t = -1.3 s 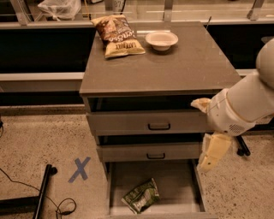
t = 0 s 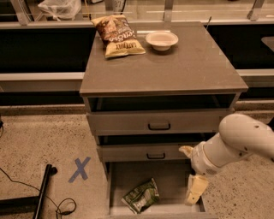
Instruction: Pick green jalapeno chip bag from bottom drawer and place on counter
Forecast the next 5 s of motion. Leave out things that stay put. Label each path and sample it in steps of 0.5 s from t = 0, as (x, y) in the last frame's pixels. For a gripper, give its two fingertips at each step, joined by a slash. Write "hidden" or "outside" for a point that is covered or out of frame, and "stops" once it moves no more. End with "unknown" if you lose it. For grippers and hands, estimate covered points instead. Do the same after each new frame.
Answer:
robot gripper with yellow fingers: (179, 149)/(188, 204) (173, 155)/(182, 209) (167, 162)/(176, 213) (162, 168)/(171, 217) (161, 170)/(167, 217) (157, 169)/(162, 214) (152, 170)/(155, 212) (148, 172)/(150, 212) (143, 174)/(146, 212) (139, 178)/(142, 209) (137, 184)/(138, 201)

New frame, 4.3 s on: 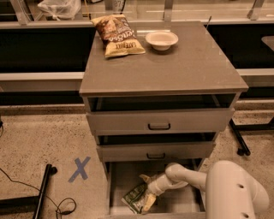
robot gripper with yellow fingers: (140, 176)/(143, 212) (137, 182)/(139, 204) (136, 187)/(137, 198) (137, 187)/(138, 197) (137, 187)/(138, 196) (137, 187)/(138, 196) (137, 187)/(138, 196) (137, 187)/(138, 196) (137, 188)/(139, 198) (137, 179)/(141, 207) (137, 180)/(141, 207)

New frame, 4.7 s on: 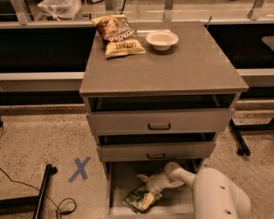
green jalapeno chip bag: (143, 197) (143, 197) (143, 197) (143, 197) (143, 197) (143, 198) (141, 200) (136, 193) (131, 192) (123, 196) (116, 192)
robot gripper with yellow fingers: (138, 175)/(143, 209) (136, 182)/(140, 207) (138, 184)/(141, 205) (140, 188)/(143, 200) (141, 191)/(142, 198) (140, 192)/(141, 196) (139, 193)/(140, 197) (135, 188)/(136, 191) (131, 187)/(132, 191) (123, 189)/(125, 194) (115, 184)/(116, 189)

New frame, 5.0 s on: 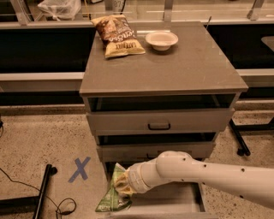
green jalapeno chip bag: (116, 192) (118, 186) (124, 171) (133, 152) (141, 132) (150, 108) (159, 83) (165, 75) (170, 75) (172, 77) (171, 77)
robot gripper with yellow fingers: (115, 184)/(116, 189) (117, 179)/(118, 184) (123, 163)/(124, 168) (131, 141)/(132, 145) (139, 118)/(140, 123) (148, 93)/(150, 98) (158, 68)/(160, 73) (162, 60)/(164, 64) (165, 61)/(167, 65) (165, 63)/(167, 67) (164, 63)/(166, 68)

